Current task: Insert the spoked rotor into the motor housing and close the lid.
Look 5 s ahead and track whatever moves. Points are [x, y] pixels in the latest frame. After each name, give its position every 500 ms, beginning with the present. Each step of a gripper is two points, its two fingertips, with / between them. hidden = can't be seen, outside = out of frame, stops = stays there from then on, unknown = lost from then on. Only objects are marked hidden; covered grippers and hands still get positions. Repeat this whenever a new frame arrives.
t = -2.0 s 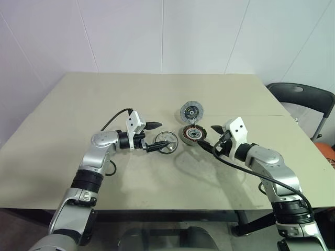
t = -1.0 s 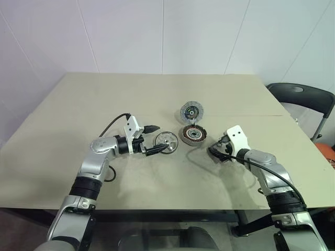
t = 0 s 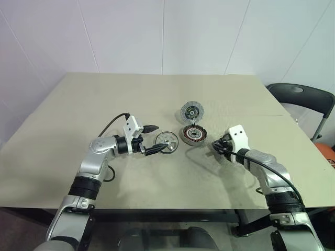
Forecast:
motor housing with copper coils: [194, 135] [194, 135] [194, 135] [196, 134] [197, 141] [195, 153] [195, 159] [195, 159] [194, 159] [194, 159] [191, 159]
round grey motor lid: [192, 112] [192, 112] [192, 112] [198, 111] [202, 117] [194, 127] [191, 132] [191, 132] [189, 132] [189, 132] [186, 132]
right gripper: [214, 142]/[212, 144] [194, 125]/[187, 138] [193, 131]/[181, 147] [199, 130]/[187, 144] [203, 136]/[190, 150] [202, 147]/[191, 162] [203, 153]/[192, 168] [196, 139]/[190, 149] [228, 145]/[222, 150] [221, 144]/[218, 148] [214, 141]/[212, 144]

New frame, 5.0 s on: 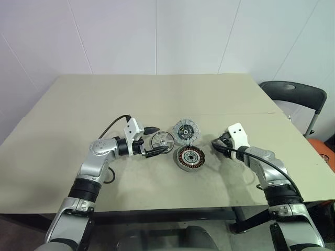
small metal ring: hidden hidden hidden [198, 138] [189, 155] [191, 156] stops
left gripper: [160, 129]/[169, 147] [160, 129]/[169, 147] [160, 129]/[169, 147] [159, 131]/[168, 150] [158, 136]/[166, 156] stops
right gripper: [214, 141]/[212, 144] [210, 140]/[208, 142] [208, 138]/[206, 140] [199, 135]/[197, 139] [189, 152]/[187, 157] [193, 153]/[190, 158] [195, 154]/[192, 159] stops

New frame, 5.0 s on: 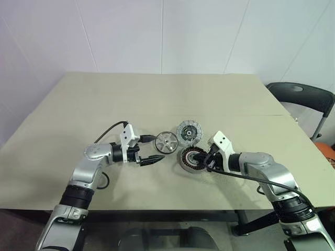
round grey motor lid: [189, 133] [187, 132] [196, 133] [198, 134] [201, 134] [202, 135] stops
spoked metal rotor: [166, 142] [164, 142] [165, 142] [167, 142] [169, 143] [172, 141] [175, 138] [178, 135] [184, 140] [198, 152] [200, 154]
left gripper: [157, 138]/[165, 156] [158, 136]/[165, 155] [156, 136]/[164, 155] [157, 140]/[162, 151] [157, 143]/[159, 146] [162, 141]/[162, 143] [166, 138]/[165, 141] [170, 134]/[168, 138] [176, 140]/[174, 143] [191, 150]/[188, 153] [193, 151]/[190, 155]
right gripper: [195, 155]/[193, 158] [189, 154]/[188, 156] [192, 144]/[191, 146] [196, 148]/[196, 150] [201, 151]/[201, 153] [202, 152]/[202, 154] [203, 153]/[203, 155] [204, 154]/[203, 156] [209, 159]/[208, 161] [210, 160]/[209, 162] [215, 162]/[214, 164]

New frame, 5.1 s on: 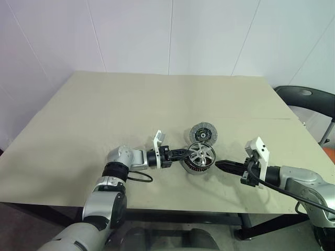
round grey motor lid: [204, 135] [203, 135] [203, 135] [203, 135] [203, 135] [203, 135] [203, 135] [203, 135] [203, 135] [207, 136] [212, 137]
left gripper: [193, 152]/[190, 155] [192, 152]/[189, 155] [191, 152]/[188, 155] [188, 151]/[186, 154] [185, 144]/[184, 146] [191, 142]/[190, 143] [194, 151]/[194, 153] [175, 150]/[175, 151] [163, 151]/[162, 153] stops
right gripper: [216, 163]/[215, 164] [216, 162]/[215, 163] [215, 161]/[215, 163] [215, 161]/[214, 162] [214, 160]/[213, 162] [214, 160]/[213, 162] [211, 158]/[211, 159] [203, 157]/[202, 159] [206, 155]/[205, 174] [209, 152]/[208, 178] [207, 150]/[205, 171]

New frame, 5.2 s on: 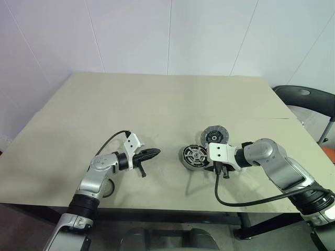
motor housing with copper coils: [196, 158] [199, 154] [198, 159] [193, 163] stops
round grey motor lid: [215, 138] [228, 149] [231, 156] [226, 162] [225, 164] [224, 165] [222, 165] [211, 158] [200, 154] [197, 156] [193, 159]
left gripper: [160, 150]/[160, 152] [160, 151]/[159, 153] [159, 152]/[159, 154] [159, 153]/[158, 154] [161, 152]/[161, 153] [164, 151]/[163, 152] [166, 151]/[165, 152] [164, 153]/[164, 154] [165, 154]/[164, 155] stops
right gripper: [206, 149]/[204, 168] [205, 147]/[201, 165] [204, 150]/[199, 169] [199, 153]/[192, 171] [211, 158]/[207, 171] [224, 163]/[222, 171] [231, 166]/[230, 169] [213, 161]/[212, 163] [198, 156]/[198, 158] [199, 150]/[198, 152] [200, 146]/[199, 148]

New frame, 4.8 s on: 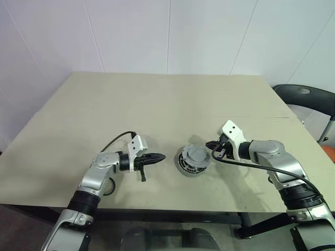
round grey motor lid: [196, 156] [190, 164] [190, 164] [190, 160] [191, 161] [191, 161] [191, 161] [191, 160] [191, 159] [193, 161] [194, 162]
left gripper: [166, 156]/[165, 157] [166, 156]/[165, 157] [166, 156]/[165, 157] [165, 156]/[165, 158] [165, 156]/[164, 158] [165, 156]/[164, 157] [165, 155]/[164, 156] [165, 155]/[164, 156] [166, 155]/[165, 156] [170, 154]/[169, 156] [174, 153]/[174, 154]
right gripper: [206, 143]/[206, 145] [191, 150]/[190, 152] [189, 145]/[186, 150] [194, 141]/[188, 151] [191, 148]/[181, 164] [191, 150]/[181, 166] [191, 150]/[182, 164] [191, 149]/[183, 163] [191, 148]/[183, 163] [193, 150]/[184, 164] [194, 151]/[186, 165]

